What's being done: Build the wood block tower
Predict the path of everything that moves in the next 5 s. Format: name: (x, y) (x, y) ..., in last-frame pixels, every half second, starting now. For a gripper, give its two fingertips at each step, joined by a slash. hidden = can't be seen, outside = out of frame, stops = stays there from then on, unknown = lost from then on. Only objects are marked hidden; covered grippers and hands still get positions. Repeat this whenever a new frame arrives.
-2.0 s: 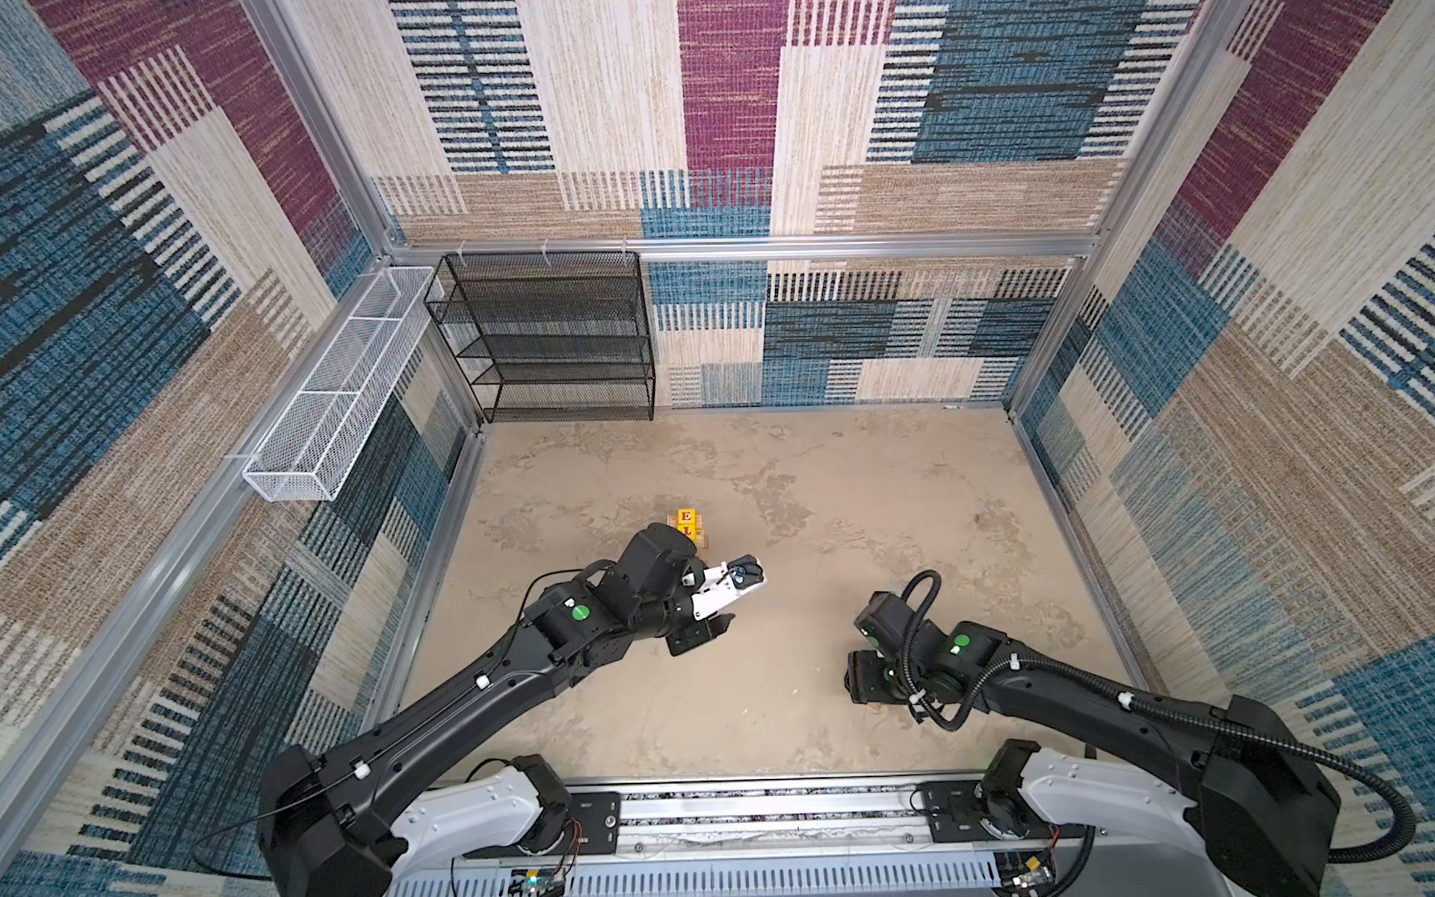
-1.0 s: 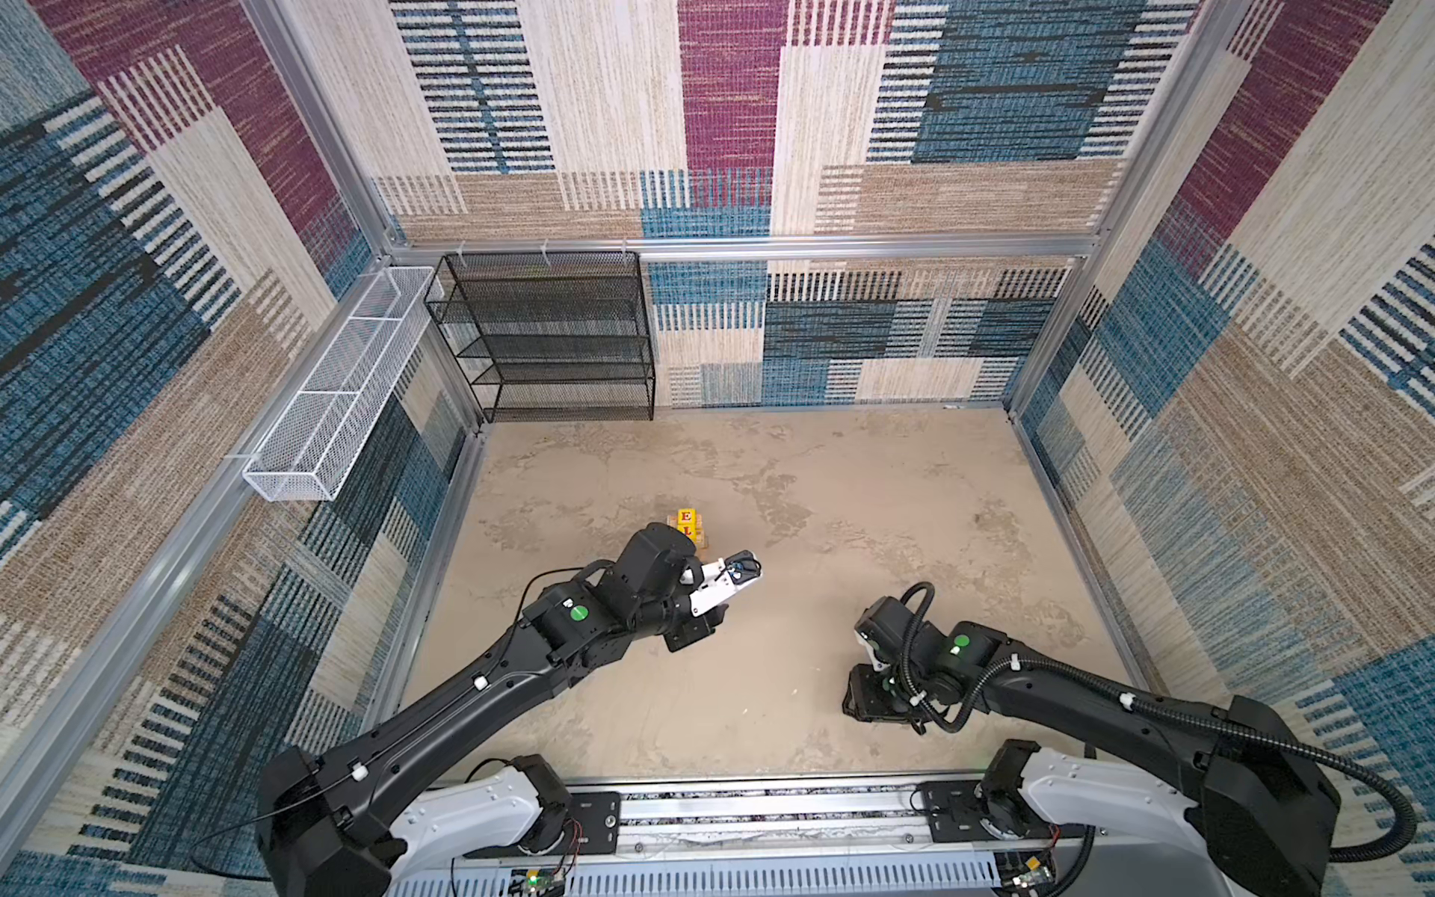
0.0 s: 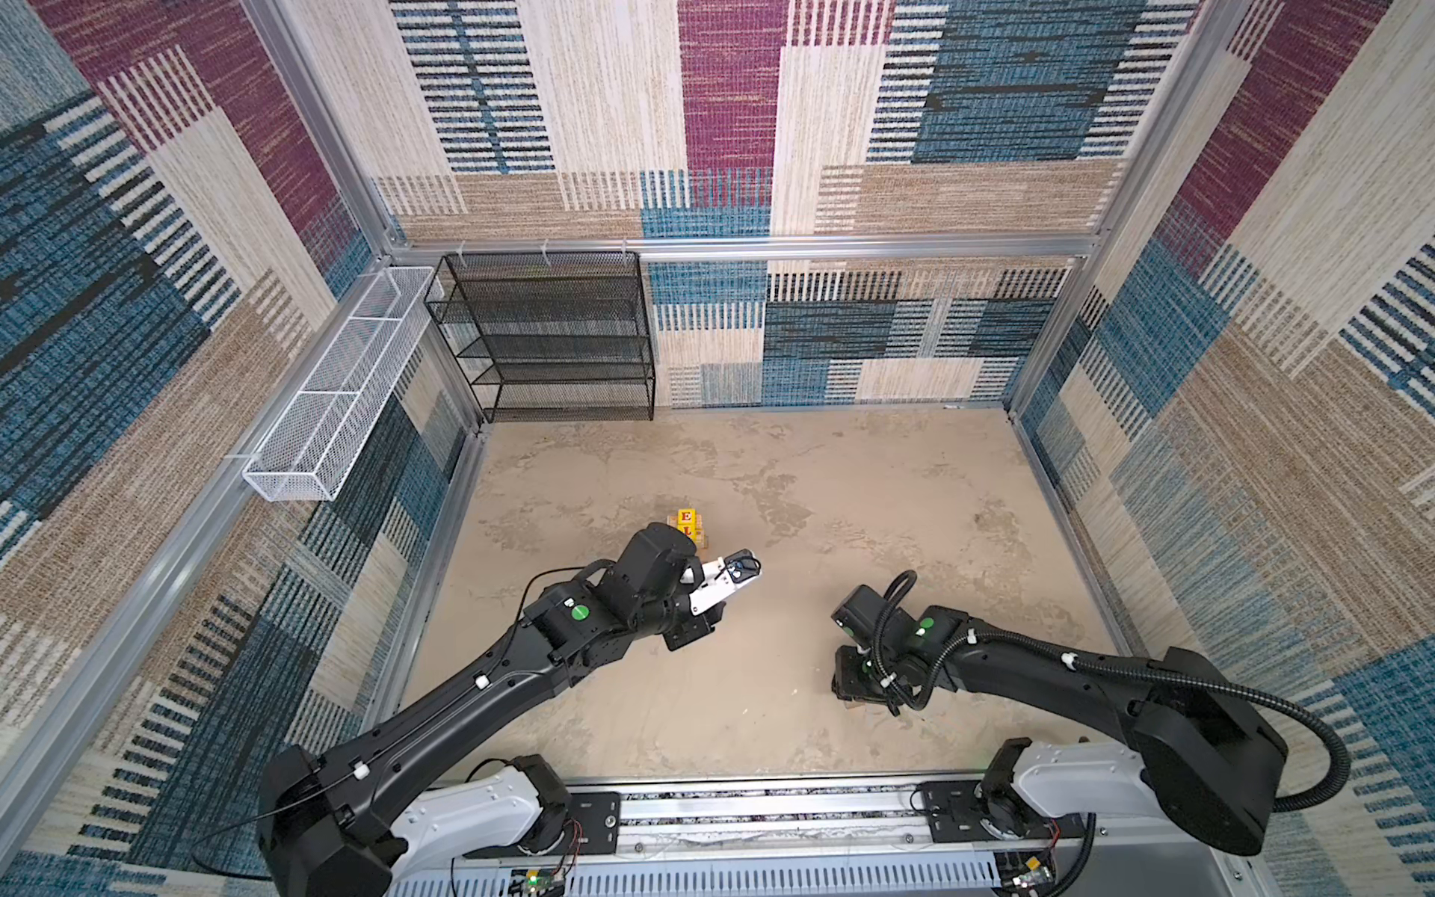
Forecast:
robot's left gripper: (711, 578)/(722, 604) (710, 579)/(721, 604) (710, 579)/(721, 604) (710, 579)/(720, 603) (702, 572)/(712, 592) (641, 526)/(659, 539) (619, 524)/(638, 533) stops
robot's right gripper: (833, 690)/(862, 693) (840, 696)/(869, 695) (841, 693)/(867, 690) (844, 696)/(867, 693) (842, 686)/(859, 684) (781, 580)/(798, 580) (708, 516)/(725, 516) (682, 517)/(698, 517) stops

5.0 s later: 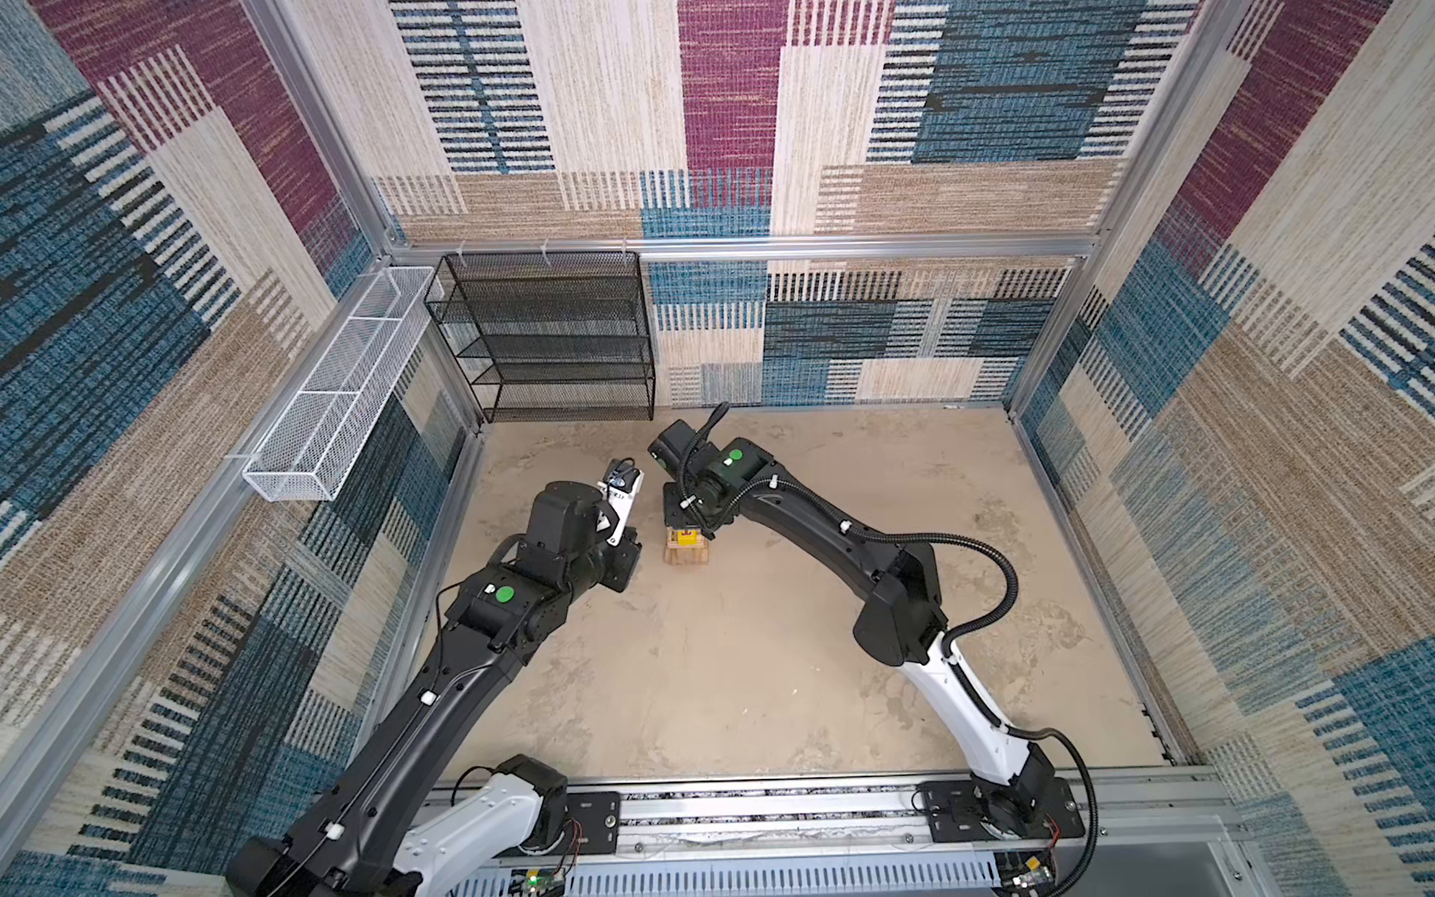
robot's left gripper: (615, 524)/(632, 531) (617, 525)/(630, 531) (617, 525)/(630, 531) (617, 525)/(630, 531) (617, 525)/(630, 530) (618, 525)/(629, 530) (617, 525)/(629, 530) (617, 525)/(629, 530) (606, 522)/(620, 528) (563, 506)/(606, 517) (550, 465)/(612, 461)
robot's right gripper: (678, 515)/(693, 515) (678, 514)/(694, 514) (678, 516)/(694, 516) (676, 517)/(697, 516) (677, 517)/(698, 516) (676, 519)/(696, 518) (674, 520)/(695, 519) (672, 520)/(697, 518) (671, 506)/(699, 505) (705, 480)/(737, 474) (796, 453)/(857, 446)

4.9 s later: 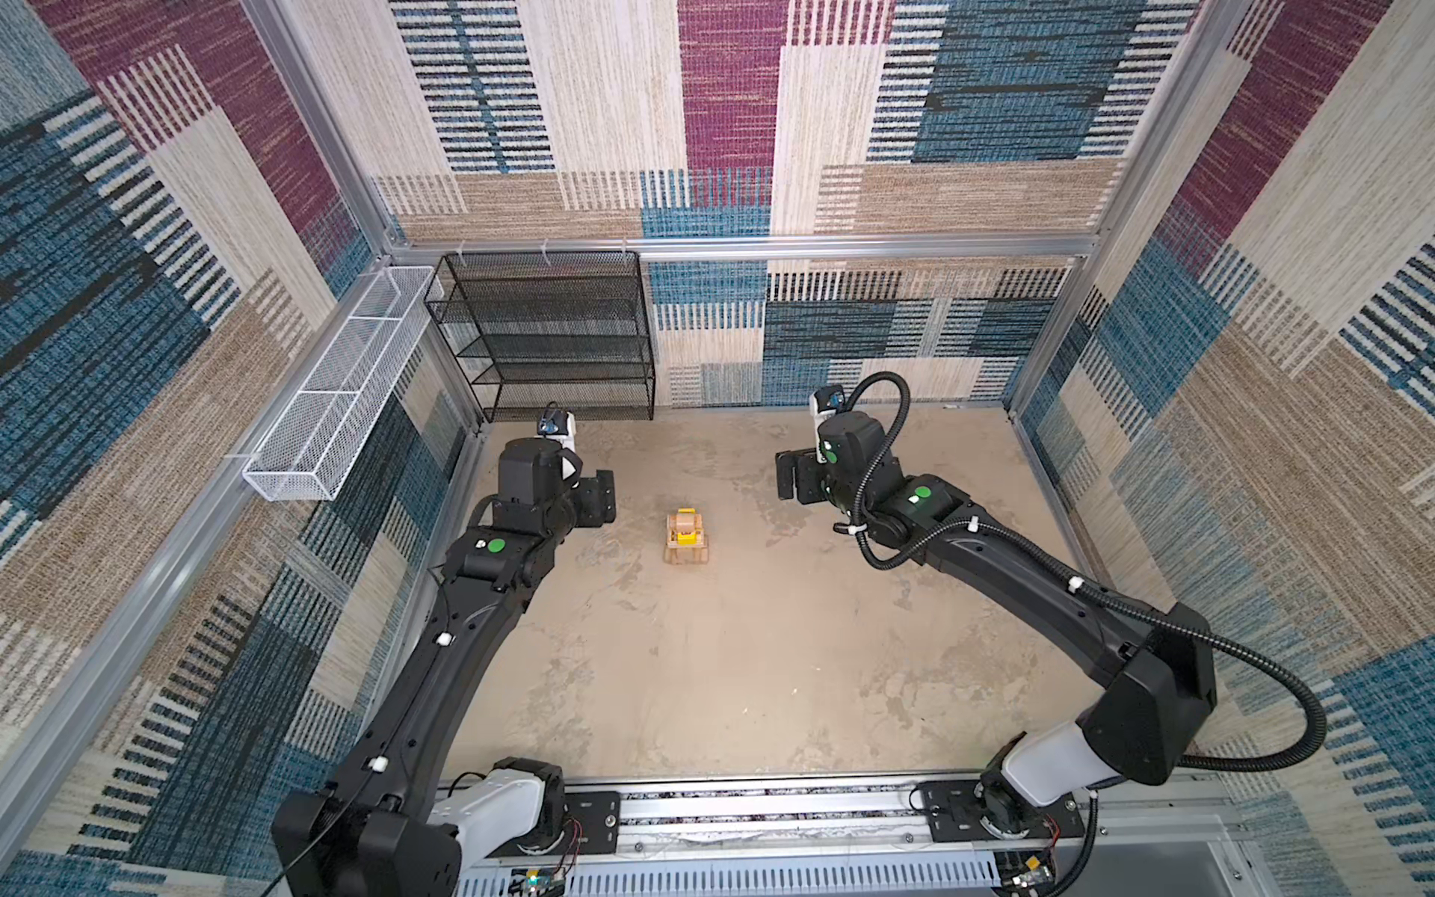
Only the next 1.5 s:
robot's left gripper: (555, 477)/(607, 476) (526, 477)/(590, 468) (512, 549)/(569, 536) (544, 544)/(597, 541)
robot's right gripper: (779, 459)/(839, 449) (878, 467)/(939, 474) (945, 529)/(1003, 543) (928, 523)/(986, 526)

